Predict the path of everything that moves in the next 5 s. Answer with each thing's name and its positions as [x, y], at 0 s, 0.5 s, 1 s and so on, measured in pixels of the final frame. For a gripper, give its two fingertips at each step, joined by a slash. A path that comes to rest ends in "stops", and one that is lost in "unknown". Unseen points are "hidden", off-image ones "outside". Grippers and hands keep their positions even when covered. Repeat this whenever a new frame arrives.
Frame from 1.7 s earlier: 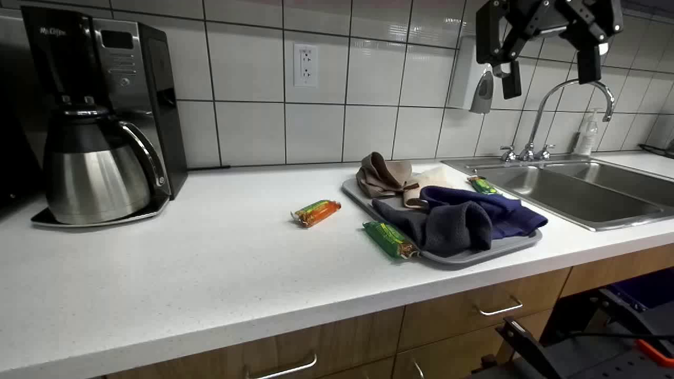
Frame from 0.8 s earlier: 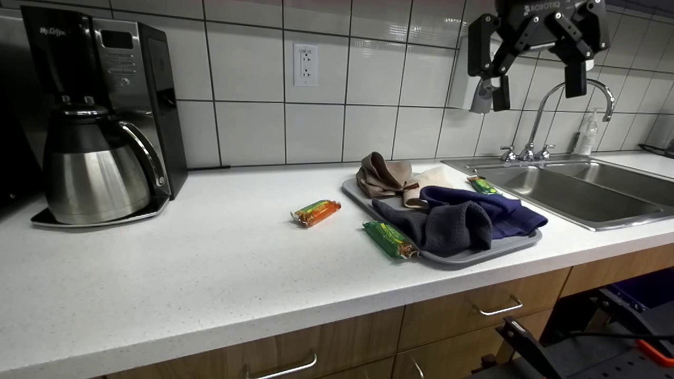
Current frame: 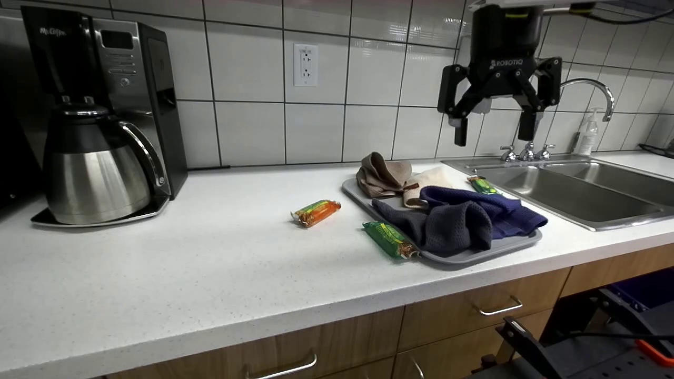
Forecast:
dark grey towel: [440, 226] [440, 226] [440, 226] [440, 226] [440, 226] [440, 226] [440, 226] [437, 227] [432, 222] [426, 213] [420, 204]
gripper: [520, 139]/[463, 145] [504, 167]/[449, 170] [487, 188]/[436, 190] [484, 209]/[434, 209] [483, 220]/[434, 218] [474, 221]/[426, 216] [467, 222]/[421, 218] [459, 229]/[414, 225] [445, 235]/[420, 233] [433, 229]/[428, 228] [430, 211]/[425, 211]

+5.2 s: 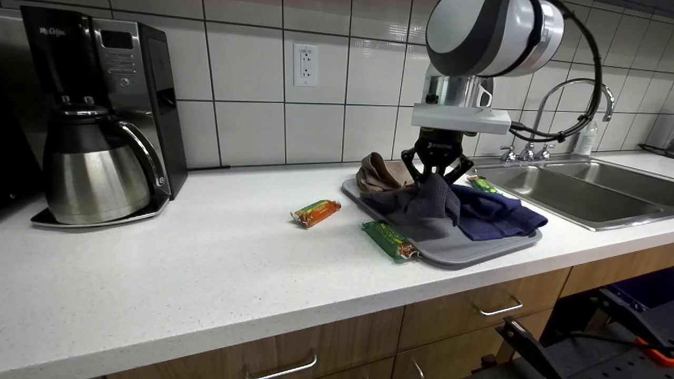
dark grey towel: [418, 200] [401, 188] [384, 175] [356, 172] [322, 175] [297, 195] [273, 212] [272, 229] [274, 234] [273, 237] [271, 241]
gripper: [430, 201]/[425, 201] [423, 173]/[418, 173] [402, 164]/[396, 164] [367, 158]/[361, 158] [332, 161]/[327, 161] [305, 187]/[299, 187] [278, 207]/[272, 207] [280, 227]/[274, 228] [284, 232]/[278, 233] [294, 227]/[266, 232] [302, 210]/[250, 216]

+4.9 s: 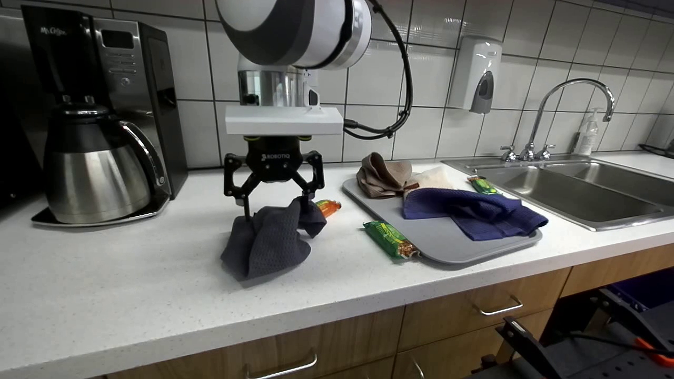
gripper: [302, 212]/[251, 219] [303, 194]/[250, 200] [316, 182]/[263, 187] [351, 177]/[300, 182] [385, 172]/[336, 176] [418, 166]/[371, 169] [449, 164]/[403, 167] [476, 171]/[431, 174] [495, 174]/[454, 177] [495, 177]/[460, 183] [487, 183]/[456, 191]

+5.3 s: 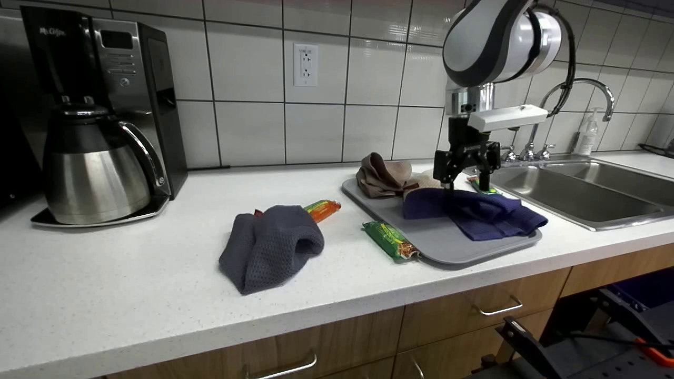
navy blue towel: [477, 213] [477, 213] [476, 213] [476, 213] [474, 209] [470, 204] [466, 195] [468, 179] [482, 169] [501, 166] [518, 172]
gripper: [482, 190]/[451, 199] [479, 197]/[450, 207] [481, 202]/[452, 211] [480, 208]/[456, 216] [472, 212]/[464, 214] [467, 207]/[464, 208] [465, 191]/[462, 192] [470, 174]/[466, 174] [485, 163]/[482, 164] [507, 160]/[503, 160] [526, 164]/[523, 165]

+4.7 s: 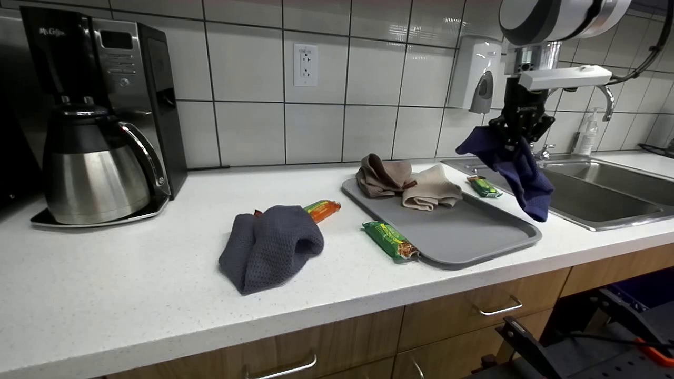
navy blue towel: [511, 166] [523, 177] [520, 186] [527, 197] [530, 203] stops
gripper: [517, 161]/[513, 161] [530, 170]/[527, 170] [527, 182]/[523, 182] [534, 196]/[530, 196] [536, 203]/[532, 203] [542, 197]/[518, 197] [545, 179]/[505, 180] [529, 164]/[491, 165] [504, 162]/[466, 163] [489, 166]/[451, 166] [478, 181]/[441, 178]

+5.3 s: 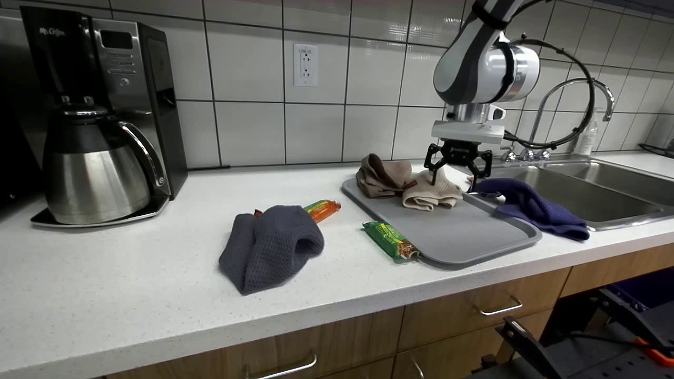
beige towel: [432, 189] [432, 192] [432, 193] [433, 194] [432, 192] [432, 184] [439, 170] [451, 157] [463, 151] [468, 152] [469, 156]
gripper: [471, 190]/[435, 185] [466, 204]/[432, 197] [459, 206]/[432, 199] [448, 203]/[440, 201] [446, 201]/[439, 199] [444, 182]/[438, 180] [448, 163]/[442, 161] [458, 152]/[452, 150] [471, 144]/[465, 142] [477, 146]/[471, 144] [472, 154]/[467, 152]

